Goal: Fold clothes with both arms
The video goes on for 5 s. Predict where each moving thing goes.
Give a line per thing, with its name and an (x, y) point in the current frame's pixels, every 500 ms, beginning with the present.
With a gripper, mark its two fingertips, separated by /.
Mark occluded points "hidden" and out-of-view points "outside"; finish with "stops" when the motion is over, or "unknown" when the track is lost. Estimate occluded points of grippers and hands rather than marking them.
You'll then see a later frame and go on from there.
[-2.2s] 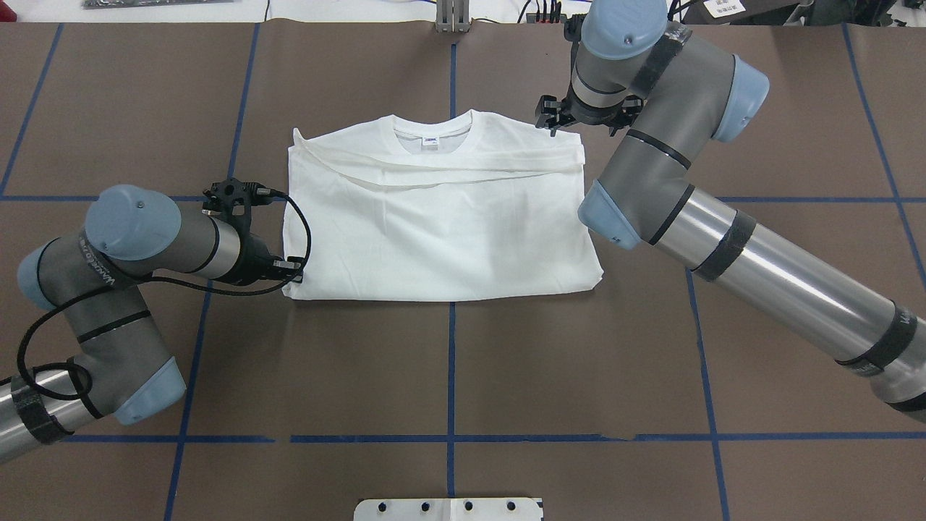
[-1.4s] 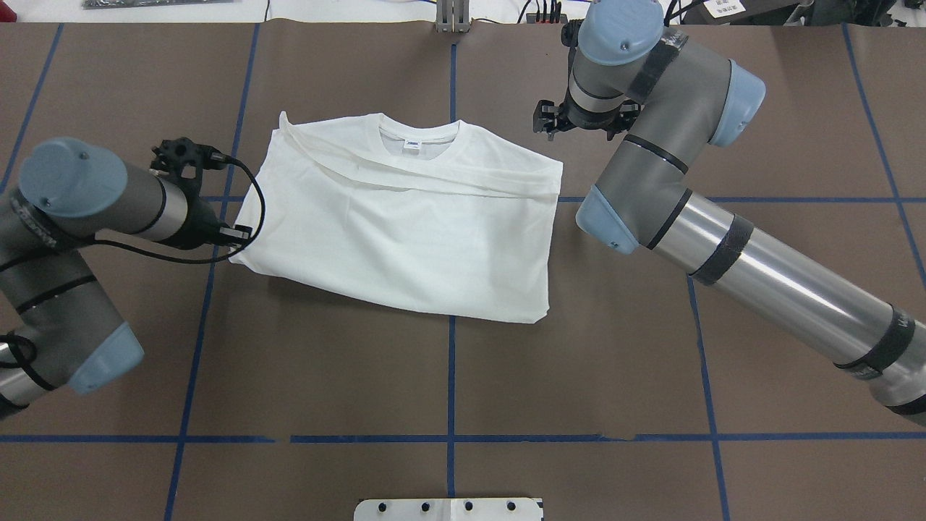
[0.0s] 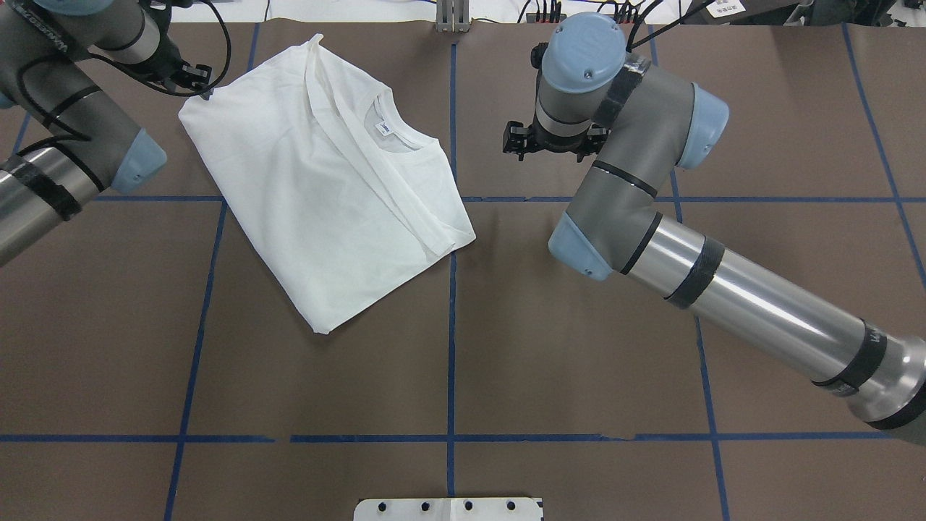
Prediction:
white t-shirt: (326, 185) (326, 185) (326, 185) (326, 185) (326, 185) (343, 191) (389, 205) (428, 242) (448, 274) (453, 281) (453, 281)
robot's left gripper: (177, 88)/(205, 95) (145, 95)/(198, 105) (150, 100)/(202, 107) (153, 103)/(205, 108) (153, 103)/(206, 109) (154, 104)/(207, 110) stops
robot's right gripper: (523, 155)/(576, 156) (465, 182)/(515, 195) (444, 206)/(478, 221) (450, 216)/(480, 230) (452, 222)/(469, 230) (465, 214)/(466, 214) (522, 228)/(523, 229) (557, 308)/(558, 308) (544, 376)/(545, 376) (530, 378)/(556, 384) (508, 325)/(569, 333)

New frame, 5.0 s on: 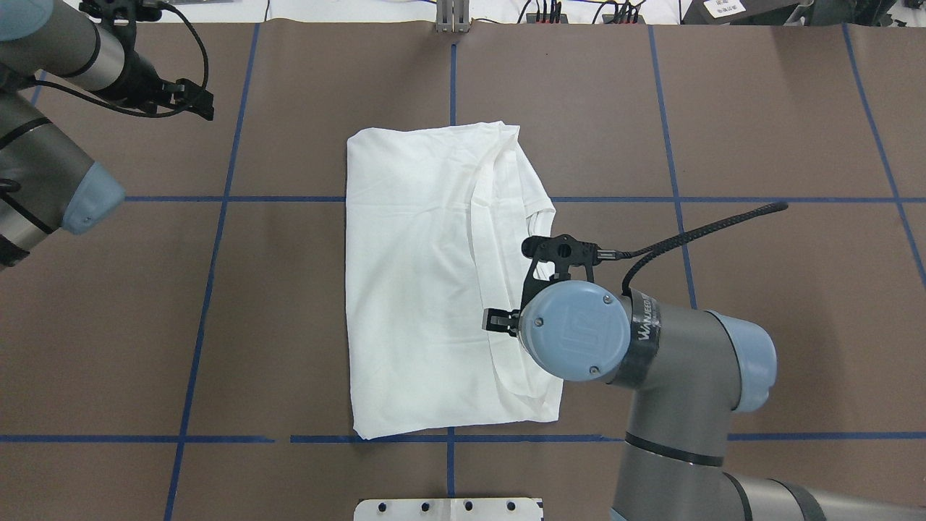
robot's left gripper: (158, 110)/(210, 115) (160, 111)/(212, 116) (160, 111)/(212, 116) (161, 112)/(214, 117) (162, 112)/(214, 118) (162, 113)/(213, 119) (162, 113)/(214, 118) (164, 114)/(216, 118) (164, 114)/(216, 119) (175, 121)/(226, 126) (239, 208)/(290, 208)
robot's right gripper: (507, 323)/(568, 331) (490, 318)/(550, 313) (499, 363)/(550, 338) (504, 385)/(539, 359) (503, 388)/(532, 366) (514, 384)/(517, 382) (515, 387)/(515, 387) (548, 380)/(548, 380) (576, 391)/(577, 390) (547, 371)/(587, 353) (529, 309)/(586, 295)

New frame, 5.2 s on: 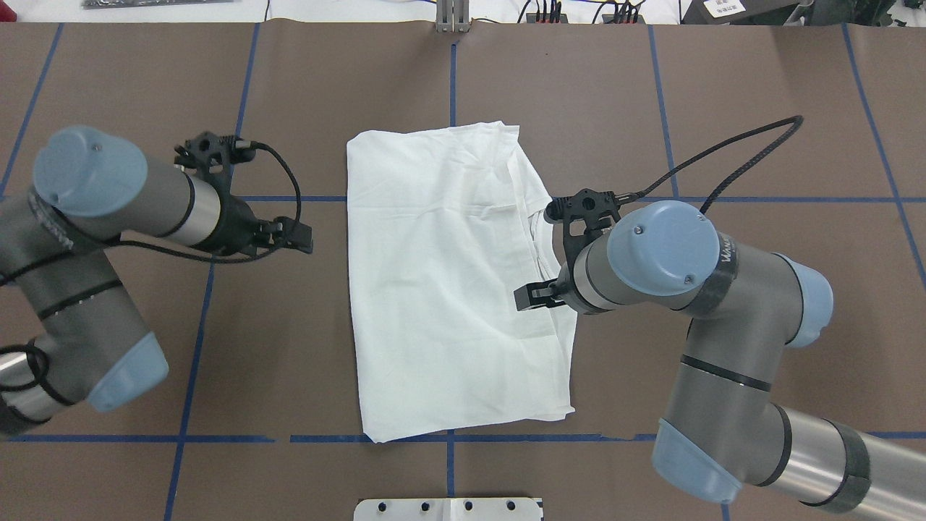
robot's left gripper: (256, 244)/(307, 242) (308, 359)/(360, 349) (328, 401)/(381, 391) (338, 418)/(392, 409) (351, 422)/(404, 414) (370, 420)/(395, 416) (382, 416)/(383, 415) stops
robot's right gripper: (531, 303)/(588, 293) (541, 294)/(597, 288) (541, 293)/(597, 287) (542, 293)/(598, 288) (542, 294)/(598, 288) (543, 294)/(599, 288) (544, 294)/(600, 289) (549, 304)/(605, 318) (529, 346)/(576, 381) (523, 393)/(565, 431) (526, 393)/(565, 428)

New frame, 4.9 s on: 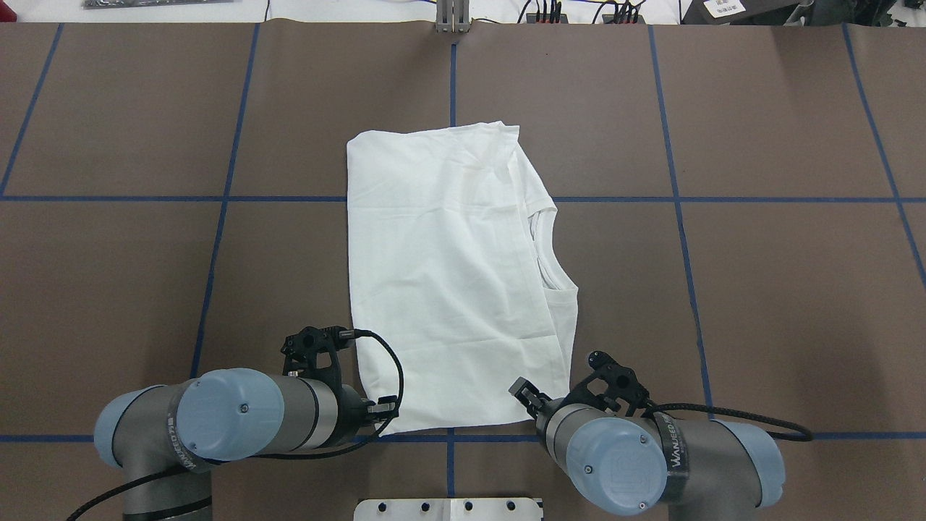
white t-shirt: (456, 282) (456, 282) (456, 282) (456, 282) (455, 284) (451, 300) (444, 310) (440, 275) (435, 261) (432, 250) (431, 241)
robot's left gripper: (381, 413)/(383, 412) (382, 413)/(384, 413) (382, 413)/(384, 413) (381, 413)/(383, 413) (381, 413)/(383, 413) (362, 428)/(364, 427) (344, 404)/(347, 404) (331, 281)/(333, 281) (331, 214)/(334, 214) (343, 185)/(345, 185) (329, 170)/(349, 170)
robot's right gripper: (525, 395)/(565, 432) (525, 388)/(562, 422) (526, 388)/(561, 420) (524, 391)/(541, 407) (533, 393)/(536, 395) (540, 400)/(543, 403) (539, 398)/(543, 401) (513, 300)/(517, 302) (490, 227)/(493, 229) (487, 193)/(490, 195) (469, 175)/(492, 188)

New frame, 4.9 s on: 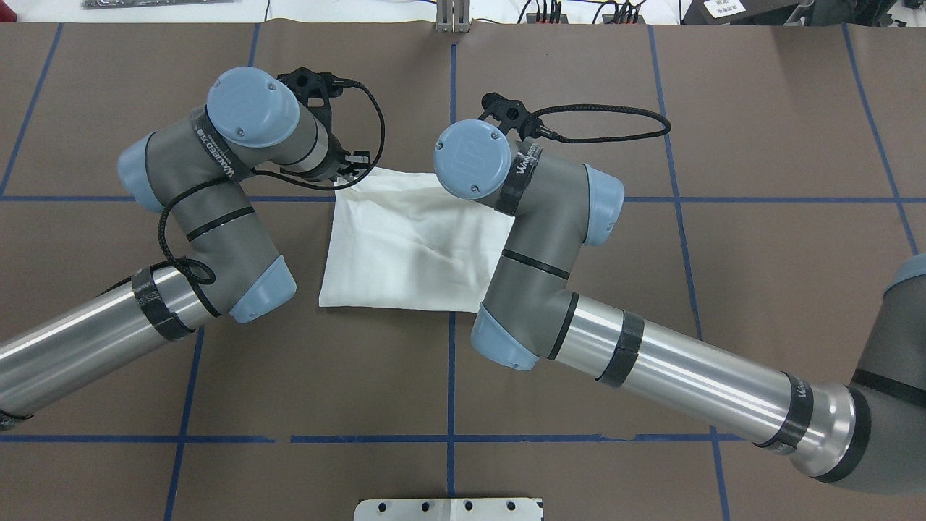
robot's left gripper: (338, 175)/(347, 175) (276, 156)/(327, 160) (256, 157)/(307, 164) (254, 157)/(306, 164) (255, 159)/(307, 165) (287, 182)/(338, 182) (307, 194)/(357, 194) (302, 192)/(351, 194) (300, 160)/(350, 161) (295, 137)/(344, 138) (247, 128)/(300, 135)
robot's right gripper: (478, 179)/(490, 186) (441, 178)/(488, 202) (427, 209)/(477, 223) (456, 191)/(504, 197) (496, 155)/(544, 155) (503, 135)/(553, 137) (502, 137)/(553, 139) (503, 139)/(554, 141) (503, 140)/(554, 142) (506, 142)/(557, 145) (541, 140)/(595, 141)

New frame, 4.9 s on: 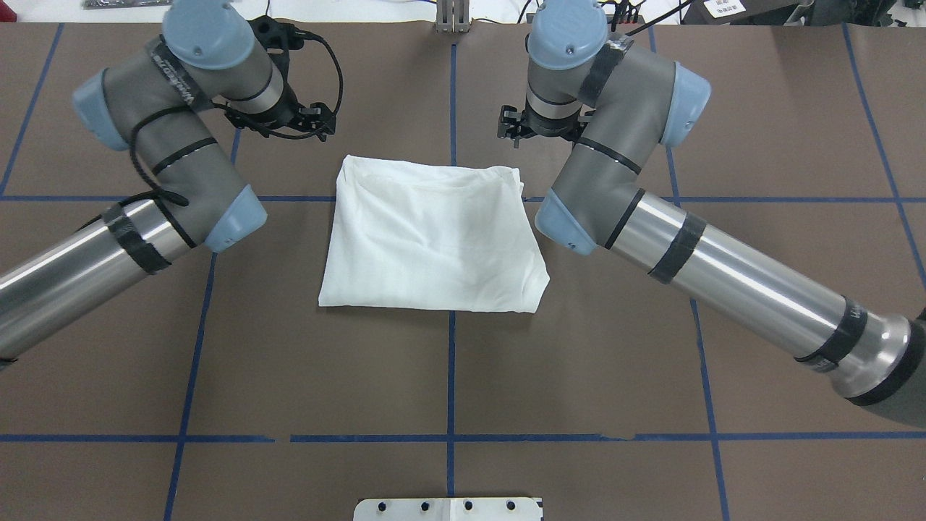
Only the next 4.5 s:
robot's left gripper: (269, 132)/(321, 136) (132, 112)/(188, 128) outside outside outside outside outside outside stops
robot's right gripper: (522, 142)/(574, 145) (659, 123)/(717, 115) (871, 135)/(925, 116) outside outside stops

